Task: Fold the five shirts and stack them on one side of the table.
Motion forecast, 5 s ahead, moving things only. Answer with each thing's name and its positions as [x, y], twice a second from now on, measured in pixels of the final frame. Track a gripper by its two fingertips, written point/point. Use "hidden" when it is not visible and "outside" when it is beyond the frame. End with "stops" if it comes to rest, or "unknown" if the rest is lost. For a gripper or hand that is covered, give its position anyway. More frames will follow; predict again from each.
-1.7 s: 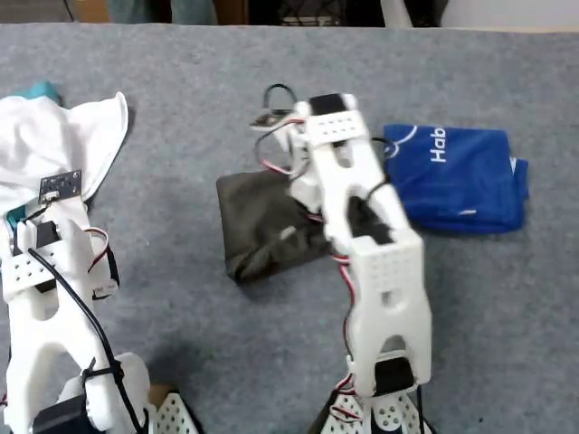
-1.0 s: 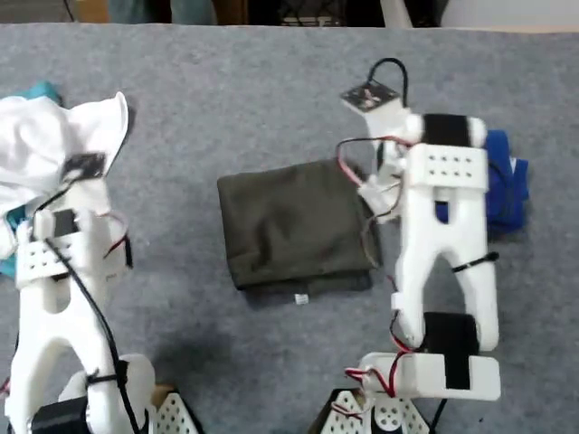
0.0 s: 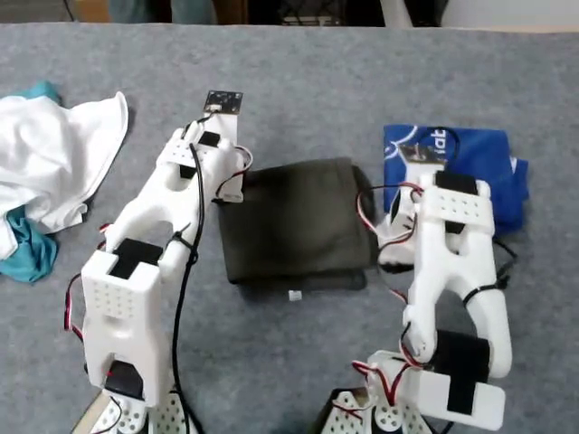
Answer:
dark olive green shirt: [295, 226] [295, 226] [295, 226] [301, 223] [345, 196] [407, 166] [434, 175] [460, 184] stops
white printed shirt: [51, 165] [51, 165] [51, 165] [51, 165] [51, 165] [51, 165] [51, 165] [51, 165] [69, 159] [87, 154] [176, 188]
teal shirt: [22, 188] [22, 188] [22, 188] [22, 188] [22, 188] [22, 188] [22, 188] [22, 188] [51, 187] [80, 185] [135, 202]
left gripper: [217, 190]/[226, 193] [162, 195]/[173, 196] [123, 207]/[135, 207] [114, 221]/[125, 221] [114, 221]/[125, 221] [96, 216]/[108, 215] [50, 205]/[65, 200] [4, 194]/[22, 184] [42, 163]/[56, 157] [80, 131]/[90, 129] [97, 159]/[123, 153]
right gripper: [382, 262]/[404, 266] [350, 251]/[372, 251] [333, 244]/[350, 244] [346, 228]/[355, 230] [390, 177]/[399, 179] [448, 138]/[457, 141] [482, 145]/[491, 149] [516, 152]/[525, 157] [506, 153]/[522, 160] [496, 154]/[519, 163] [406, 154]/[432, 155]

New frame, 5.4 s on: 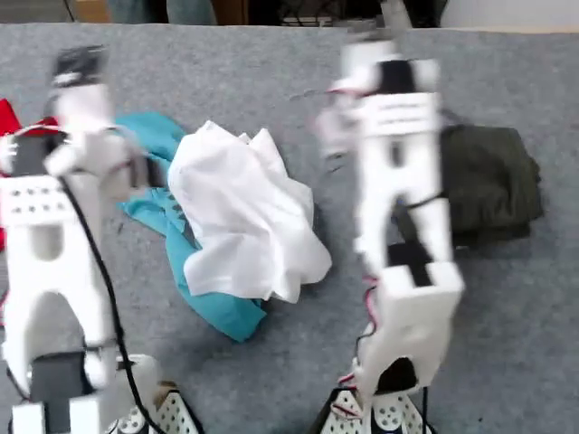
white printed shirt: [248, 215] [250, 215] [262, 212] [272, 206] [282, 200] [288, 196] [291, 194] [292, 193] [292, 193] [287, 195] [278, 199]
teal shirt: [179, 215] [181, 216] [190, 218] [201, 219] [213, 220] [212, 220] [203, 218] [199, 217] [199, 217] hidden hidden
left gripper: [110, 181]/[149, 172] [115, 221]/[141, 211] [112, 221]/[131, 210] [136, 201]/[154, 191] [159, 181]/[176, 172] outside outside [107, 122]/[154, 105] [146, 158]/[179, 144] outside outside
right gripper: [335, 154]/[362, 148] [251, 190]/[270, 182] [291, 174]/[301, 171] [303, 165]/[313, 162] [315, 156]/[325, 153] [325, 150]/[335, 147] [333, 146]/[343, 143] [337, 145]/[346, 142] [335, 146]/[345, 144] [331, 148]/[341, 145] [326, 149]/[336, 147]

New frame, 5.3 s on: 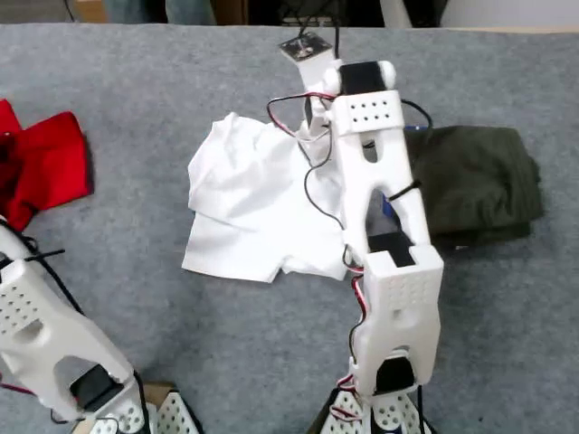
white printed shirt: [273, 201] [273, 201] [273, 201] [273, 201] [273, 201] [273, 201] [273, 201] [261, 195] [198, 165] [136, 136] [168, 182]
right gripper: [323, 150]/[333, 147] [311, 150]/[331, 143] [210, 242]/[226, 222] [177, 273]/[198, 250] [164, 285]/[185, 261] [174, 277]/[192, 256] [179, 275]/[193, 259] [174, 243]/[183, 236] [112, 124]/[124, 118] [50, 5]/[65, 0] [226, 69]/[237, 67]

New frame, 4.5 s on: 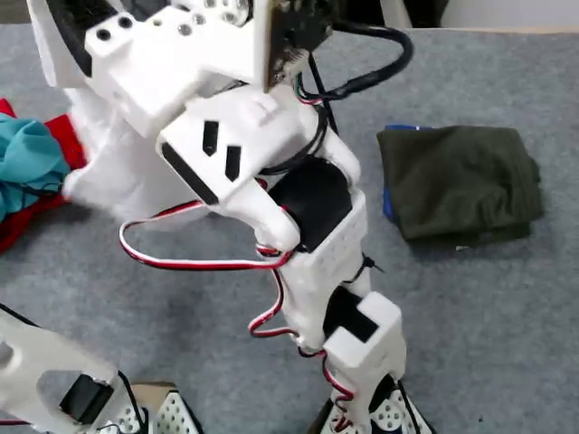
white printed shirt: [136, 136] [168, 182] [184, 203] [186, 204] [186, 204] [186, 204] [186, 204] [186, 203] [186, 203] [200, 143] [259, 159]
left gripper: outside outside [107, 172]/[139, 195] [122, 184]/[151, 209] [147, 204]/[171, 231] [152, 214]/[167, 236] [150, 215]/[161, 231] [148, 212]/[157, 224] [145, 209]/[153, 216] [83, 146]/[92, 151] [21, 167]/[28, 167]
right gripper: [50, 5]/[65, 0] [226, 69]/[237, 67] [306, 124]/[315, 124] [312, 143]/[321, 145] [313, 144]/[322, 146] [313, 145]/[322, 146] [313, 145]/[322, 146] [313, 145]/[322, 146] [313, 145]/[322, 146] outside outside

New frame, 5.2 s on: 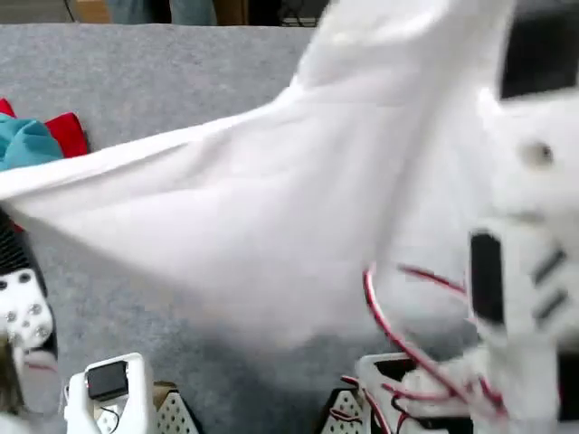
white printed shirt: [294, 190] [266, 174] [239, 159] [232, 167] [231, 176] [231, 184] stops
left gripper: [0, 201]/[5, 199] [40, 155]/[47, 154] [81, 109]/[89, 109] [95, 145]/[104, 146] [103, 191]/[112, 195] [102, 208]/[111, 212] [100, 220]/[110, 226] [78, 205]/[92, 214] [63, 184]/[81, 193] [100, 162]/[115, 162] [105, 150]/[119, 148]
right gripper: outside outside [318, 9]/[329, 7] [324, 80]/[335, 78] [331, 161]/[344, 161] [347, 200]/[359, 200] [351, 222]/[363, 222] [346, 188]/[364, 188] [338, 149]/[360, 149] [326, 149]/[342, 149] [333, 143]/[347, 141]

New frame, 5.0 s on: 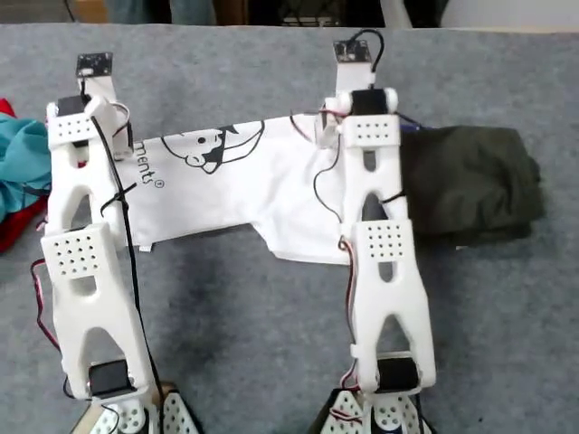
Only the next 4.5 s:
left gripper: [105, 150]/[119, 148] [89, 112]/[105, 112] [90, 170]/[107, 170] [88, 221]/[102, 221] [88, 235]/[102, 235] [90, 237]/[103, 237] [92, 240]/[105, 240] [91, 239]/[105, 239] [89, 238]/[103, 238] [88, 236]/[101, 236]
right gripper: [333, 143]/[347, 141] [349, 98]/[369, 90] [327, 184]/[342, 168] [309, 245]/[316, 224] [306, 263]/[310, 241] [302, 240]/[305, 225] [294, 193]/[297, 181] [288, 173]/[291, 162] [282, 171]/[288, 159] [276, 169]/[285, 157]

